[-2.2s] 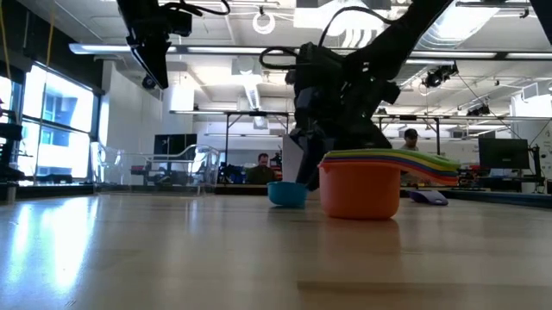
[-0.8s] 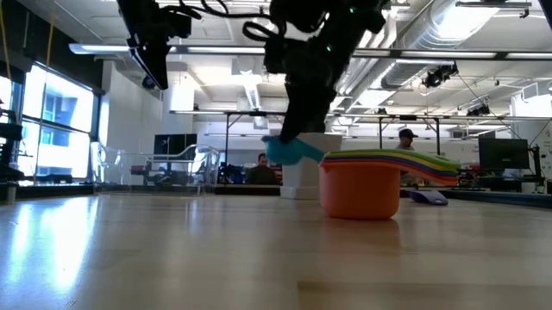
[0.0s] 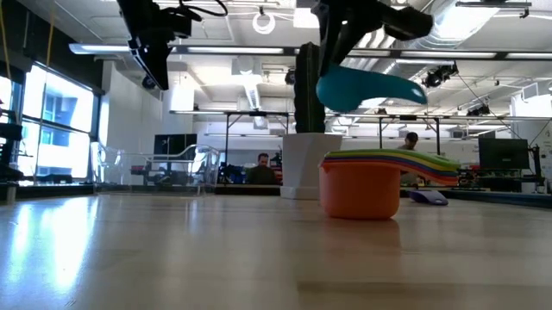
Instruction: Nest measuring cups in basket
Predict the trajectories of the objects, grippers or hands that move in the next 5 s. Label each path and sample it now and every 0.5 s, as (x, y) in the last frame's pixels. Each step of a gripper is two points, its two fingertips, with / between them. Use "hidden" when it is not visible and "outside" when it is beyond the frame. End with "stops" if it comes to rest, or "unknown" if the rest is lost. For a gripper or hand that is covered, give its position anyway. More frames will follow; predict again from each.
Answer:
teal measuring cup: (362, 88) (398, 121) (390, 132) (384, 160) stops
robot's right gripper: (324, 78)/(324, 78) (347, 112)/(347, 112) (340, 127)/(340, 127) (332, 126)/(346, 128) (389, 113)/(402, 112) (441, 166)/(456, 164) (450, 156)/(464, 153) (409, 121)/(418, 118) (425, 150)/(434, 150) (398, 158)/(407, 159) (403, 187)/(414, 186)

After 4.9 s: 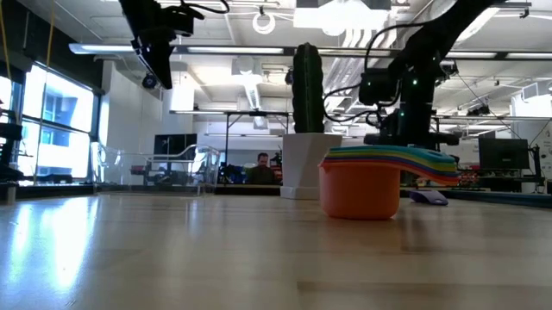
purple measuring cup: (427, 197) (427, 197) (431, 197) (428, 187) hidden (405, 126) (387, 89) (371, 65) (361, 74) (386, 98) (379, 102)
robot's left gripper: (169, 88)/(170, 88) (169, 88)/(171, 88) (169, 88)/(171, 88) (169, 88)/(171, 88) (169, 88)/(171, 88) (170, 87)/(171, 88) (172, 87)/(173, 87) (173, 87)/(174, 86) (162, 90)/(162, 89) stops
robot's right gripper: (401, 182)/(412, 181) (408, 196)/(418, 193) (415, 196)/(418, 195) (419, 191)/(419, 191) (413, 163)/(413, 163) (395, 137)/(395, 137) (358, 70)/(358, 70) (338, 53)/(338, 53) (313, 63)/(313, 63) (343, 94)/(343, 94) (339, 102)/(339, 102)

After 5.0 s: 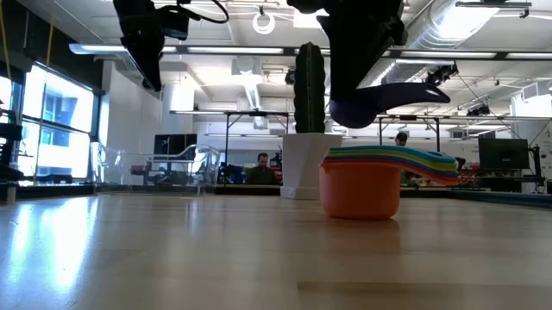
teal measuring cup: (379, 160) (379, 160) (379, 160) (379, 160) (379, 160) (379, 160) (379, 160) (379, 160) (379, 160) (379, 160) (355, 160)
purple measuring cup: (379, 102) (374, 107) (371, 116) (374, 132) (377, 148) (379, 155) (379, 155) (379, 155) (379, 155) (379, 155) (354, 155)
orange measuring cup with nested blue, yellow and green cups: (374, 183) (374, 183) (374, 183) (374, 183) (374, 183) (374, 183) (374, 183) (374, 183) (374, 183) (374, 183) (350, 182)
robot's right gripper: (339, 102)/(339, 102) (335, 103)/(335, 103) (334, 105)/(334, 105) (336, 119)/(336, 119) (338, 120)/(340, 120) (333, 119)/(340, 120) (288, 43)/(297, 47) (320, 32)/(328, 33) (390, 110)/(399, 110) (408, 169)/(419, 171) (398, 194)/(411, 198)

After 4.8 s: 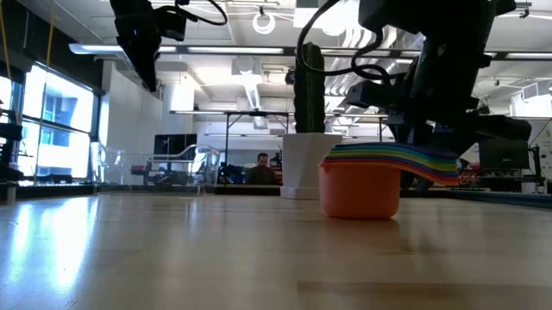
teal measuring cup: (379, 160) (318, 159) (256, 158) (197, 156) (138, 154) (103, 152) stops
purple measuring cup: (379, 155) (318, 154) (257, 153) (198, 151) (140, 149) (104, 147) stops
orange measuring cup with nested blue, yellow and green cups: (374, 183) (313, 182) (251, 181) (191, 179) (131, 178) (95, 177) stops
robot's left gripper: (155, 91)/(154, 90) (154, 91)/(154, 90) (148, 92)/(148, 90) (124, 93)/(122, 91) (119, 78)/(117, 75) (112, 58)/(107, 52) (99, 46)/(91, 33) (155, 59)/(145, 41) (175, 76)/(158, 59) (178, 91)/(160, 72) (196, 71)/(176, 46)
robot's right gripper: (405, 189)/(417, 192) (368, 197)/(380, 202) (283, 202)/(295, 208) (175, 200)/(187, 206) (213, 165)/(225, 168) (255, 113)/(264, 114) (289, 87)/(296, 86) (297, 66)/(304, 66) (317, 16)/(323, 17) (327, 8)/(332, 9) (326, 9)/(331, 10)

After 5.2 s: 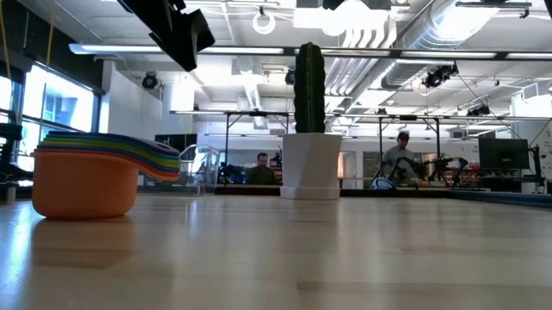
robot's left gripper: (193, 70)/(169, 42) (199, 77)/(179, 41) (193, 79)/(164, 45) (198, 81)/(165, 55) (186, 124)/(147, 108) (173, 147)/(129, 138) (170, 161)/(124, 156) (173, 170)/(127, 167) (174, 171)/(138, 171) (167, 184)/(137, 185) (164, 184)/(140, 185)

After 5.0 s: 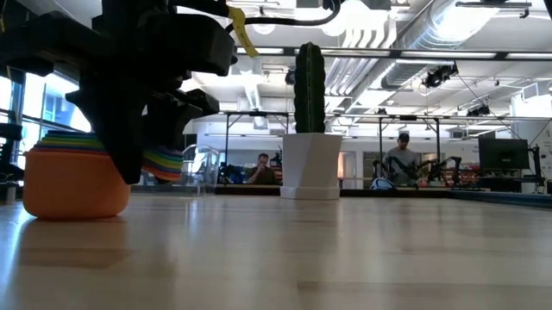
teal measuring cup: (100, 152) (91, 152) (97, 149) (114, 154) (130, 157) (140, 158) (155, 147) (164, 135) (164, 126) (165, 131) (162, 152)
purple measuring cup: (103, 147) (93, 146) (99, 144) (116, 149) (132, 153) (141, 154) (156, 144) (165, 131) (165, 124) (165, 128) (162, 150)
orange measuring cup with nested blue, yellow and green cups: (89, 178) (79, 177) (86, 174) (106, 176) (123, 177) (133, 177) (149, 164) (160, 149) (162, 139) (164, 142) (160, 162)
robot's left gripper: (164, 184)/(140, 185) (155, 185)/(131, 185) (159, 178)/(136, 178) (167, 179)/(147, 179) (179, 179)/(162, 179) (184, 179)/(170, 179) (192, 167)/(182, 166) (195, 138)/(187, 136) (191, 120)/(186, 120) (191, 132)/(187, 133) (183, 161)/(180, 161)
robot's right gripper: (326, 9)/(331, 10) (326, 9)/(331, 10) (326, 9)/(331, 11) (326, 9)/(331, 11) (326, 9)/(331, 11) (326, 9)/(331, 11) (327, 13)/(332, 14) (328, 20)/(333, 20) (330, 26)/(335, 27) (333, 31)/(338, 31) (333, 31)/(338, 31)

